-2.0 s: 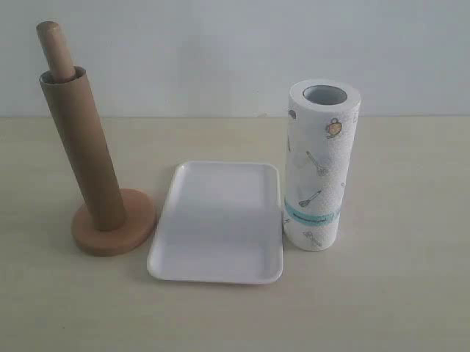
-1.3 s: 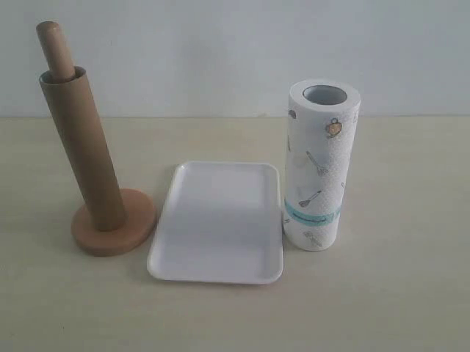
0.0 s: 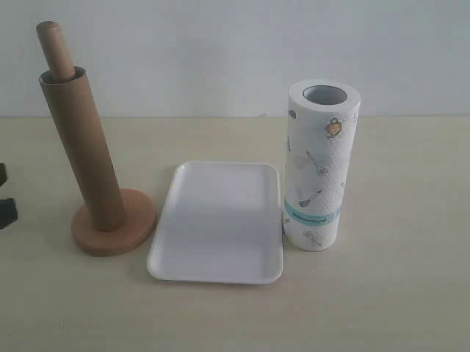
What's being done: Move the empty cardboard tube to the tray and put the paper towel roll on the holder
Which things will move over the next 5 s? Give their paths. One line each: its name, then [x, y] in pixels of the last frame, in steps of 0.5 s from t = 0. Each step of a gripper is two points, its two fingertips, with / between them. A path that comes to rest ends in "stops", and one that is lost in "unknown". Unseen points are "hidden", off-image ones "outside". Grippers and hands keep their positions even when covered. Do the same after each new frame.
brown cardboard tube: [87, 149] [87, 149] [87, 149] [87, 149] [87, 149] [67, 87] [51, 38] hidden [87, 48] [190, 162] [210, 132]
robot's left gripper: outside [81, 184]/[86, 186] [66, 166]/[108, 183] [24, 140]/[73, 146] [68, 118]/[111, 128] [79, 119]/[110, 128] outside outside outside [216, 139]/[252, 139] [216, 93]/[252, 88]

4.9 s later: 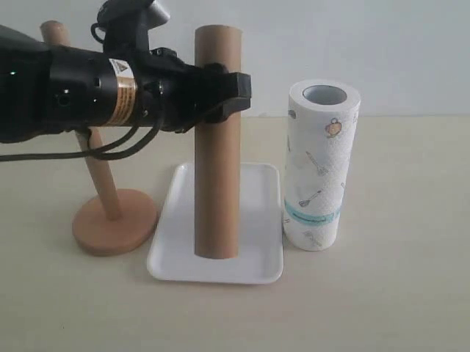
brown cardboard tube: [217, 142] [183, 95] [169, 110] [178, 149] [188, 189] [191, 213] [190, 213] [191, 215] [198, 230] stops
robot's left gripper: [213, 101]/[249, 96] [172, 66]/[210, 64] [165, 76]/[203, 79] [190, 116]/[226, 121] [201, 157]/[235, 162] [201, 165]/[233, 171] [195, 176]/[227, 177] [199, 183]/[230, 186] [199, 187]/[231, 191] [206, 146]/[239, 148] [214, 65]/[217, 65]

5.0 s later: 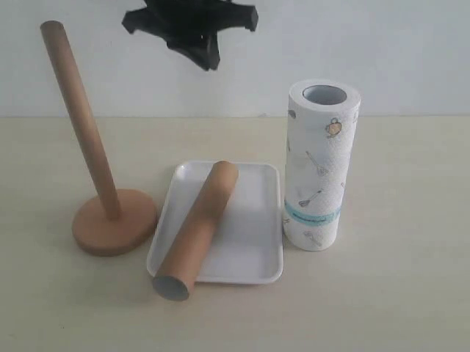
robot's left gripper: [214, 65]/[217, 65] outside outside outside outside outside outside outside stops

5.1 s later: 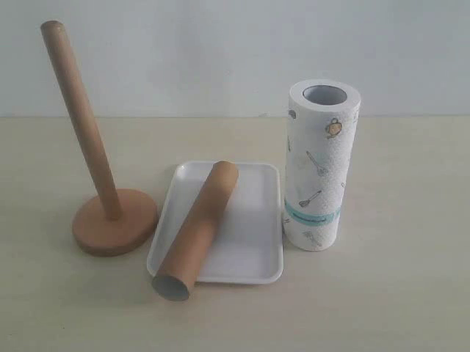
robot's right gripper: outside outside [401, 222]/[406, 219] [397, 216]/[401, 213] [360, 175]/[423, 151] [341, 166]/[398, 140] [285, 165]/[333, 132] [282, 140]/[331, 117] [282, 141]/[330, 119] [282, 142]/[330, 119] [288, 138]/[324, 121]

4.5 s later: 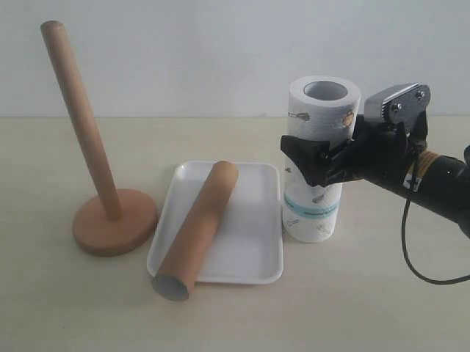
white printed paper towel roll: [318, 158] [320, 158] [322, 157] [370, 108] [372, 62] [191, 22] hidden [67, 0] [56, 2] [54, 4] [47, 9]
robot's right gripper: [282, 142]/[330, 119] [288, 138]/[324, 121] [288, 138]/[325, 122] [296, 108]/[337, 90] [368, 10]/outside outside outside outside outside outside outside

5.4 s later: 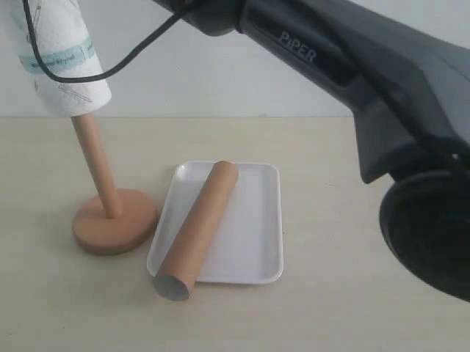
white printed paper towel roll: [48, 22] [48, 25] [47, 41] [46, 57] [62, 81] [78, 107] [95, 133] [103, 147] [95, 152] [92, 154] [92, 155]
robot's right gripper: outside outside outside outside [5, 57]/[65, 42] [38, 68]/[96, 57] [53, 116]/[106, 97] [60, 132]/[110, 110] [50, 138]/[117, 114] [42, 142]/[108, 102] [172, 163]/[229, 123]

